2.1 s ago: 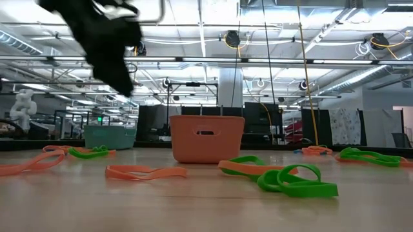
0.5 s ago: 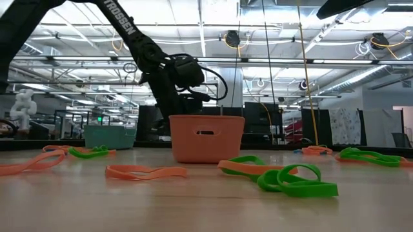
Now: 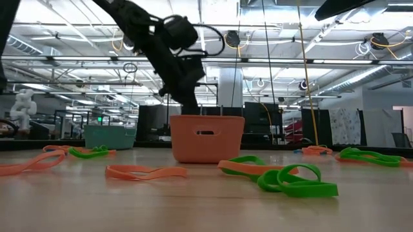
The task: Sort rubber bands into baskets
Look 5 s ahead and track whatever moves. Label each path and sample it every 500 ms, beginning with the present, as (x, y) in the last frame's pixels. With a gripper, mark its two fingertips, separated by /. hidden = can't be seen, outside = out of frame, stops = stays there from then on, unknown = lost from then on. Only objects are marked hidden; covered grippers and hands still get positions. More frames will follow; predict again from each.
blue rubber band: hidden (194, 82) (198, 76) (202, 71) (200, 64) (197, 62) (201, 66) (204, 71) (212, 75) (229, 78) hidden
robot's left gripper: (197, 111)/(198, 111) (203, 75)/(203, 75) (208, 49)/(208, 49) (209, 48)/(209, 48) (200, 58)/(200, 58) (200, 56)/(200, 56) (207, 65)/(207, 65) (213, 59)/(214, 59) (214, 59)/(214, 58) (207, 66)/(209, 62) (170, 91)/(167, 90)
robot's right gripper: (317, 16)/(315, 19) (292, 46)/(290, 47) (227, 21)/(225, 31) (209, 45)/(211, 53) (224, 68)/(224, 75) (212, 53)/(214, 60) (211, 52)/(213, 60) (214, 57)/(216, 65) (216, 64)/(216, 65) (225, 67)/(225, 67) (302, 29)/(302, 29)

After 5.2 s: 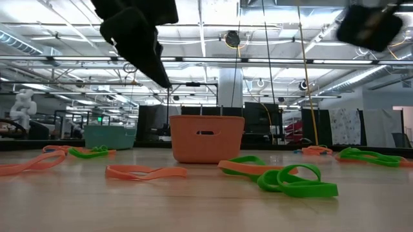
blue rubber band: (306, 151) (306, 151) (306, 151) (306, 151) (306, 151) (306, 151) (306, 151) (306, 151) (306, 151) (304, 138) (315, 82)
robot's left gripper: (168, 87)/(166, 87) (179, 90)/(178, 90) (181, 88)/(180, 89) (181, 88)/(179, 88) (176, 75)/(174, 75) (160, 83)/(161, 83) (168, 77)/(167, 75) (167, 84)/(166, 83) (168, 83)/(167, 82) (167, 82)/(164, 80) (167, 82)/(164, 80)
robot's right gripper: outside outside outside outside outside (307, 82)/(311, 86) (295, 135)/(300, 133) (294, 153)/(298, 150) (299, 158)/(302, 157) (298, 135)/(298, 135) (294, 70)/(294, 70)

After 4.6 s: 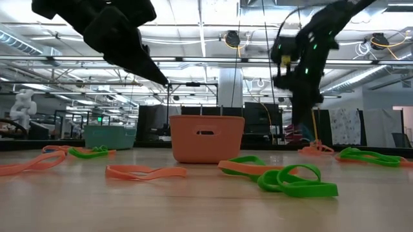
blue rubber band: (303, 134) (318, 69) hidden hidden hidden hidden hidden hidden hidden hidden hidden
blue rubber band: hidden hidden hidden hidden hidden hidden hidden hidden hidden (147, 6) (165, 13)
robot's left gripper: (167, 82)/(164, 80) (166, 82)/(163, 80) (135, 105)/(131, 105) (108, 114)/(103, 111) (19, 111)/outside outside outside outside (70, 45)/(69, 44) outside outside
robot's right gripper: (295, 125)/(295, 125) (303, 56)/(303, 56) outside outside outside outside outside outside outside outside outside/(188, 8)

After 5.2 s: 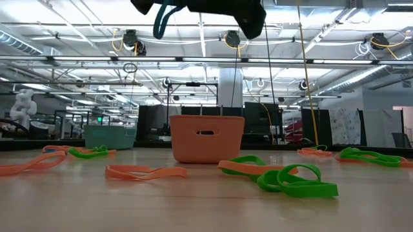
blue rubber band: (53, 151) (53, 151) (53, 151) (53, 151) (53, 151) (53, 151) (53, 151) (60, 144) (71, 133) (74, 125) (62, 120)
orange rubber band: (57, 150) (57, 150) (57, 150) (57, 150) (57, 150) (57, 150) (59, 150) (63, 145) (70, 137) (70, 129) (60, 123)
orange rubber band: (77, 151) (77, 151) (77, 151) (77, 151) (77, 151) (77, 151) (77, 151) (80, 150) (85, 148) (86, 146) (80, 143)
robot's left gripper: (186, 1)/(186, 0) outside (182, 13)/(179, 10) (123, 85)/(111, 83) (51, 138)/(39, 142) (55, 141)/(46, 145) (56, 142)/(49, 146) (45, 159)/(38, 164) (63, 151)/(63, 151) (68, 105)/(68, 105) (58, 104)/(58, 104)
robot's right gripper: outside/(188, 9) outside/(185, 14) (189, 20)/(189, 20) (370, 15)/(370, 15) outside outside outside outside outside outside outside

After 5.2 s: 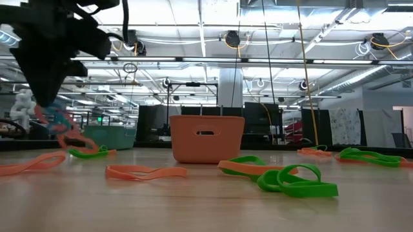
blue rubber band: (57, 118) (34, 151) (34, 154) (34, 155) (73, 104) (122, 42) (138, 18) (149, 4) (180, 18) hidden hidden
orange rubber band: (56, 121) (38, 151) stops
robot's left gripper: (47, 107)/(44, 106) (54, 115)/(38, 111) (38, 147)/(15, 147) (36, 161)/(18, 164) (56, 135)/(56, 135) (118, 23)/(118, 23) outside outside (143, 18)/(133, 5) (142, 66)/(131, 61) (181, 76)/(179, 76)
robot's right gripper: outside outside outside outside/(361, 2) (258, 8)/(257, 12) (181, 7)/(182, 9) outside/(160, 3) outside (168, 14)/(168, 14) (321, 0)/(321, 0) outside

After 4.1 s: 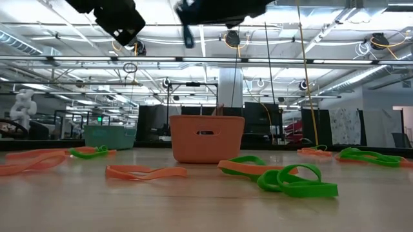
robot's left gripper: (139, 26)/(126, 10) (156, 60)/(147, 56) (181, 85)/(179, 85) (182, 99)/(179, 99) (182, 99)/(178, 98) stops
robot's right gripper: (182, 19)/(182, 19) outside outside outside outside outside outside outside outside outside outside

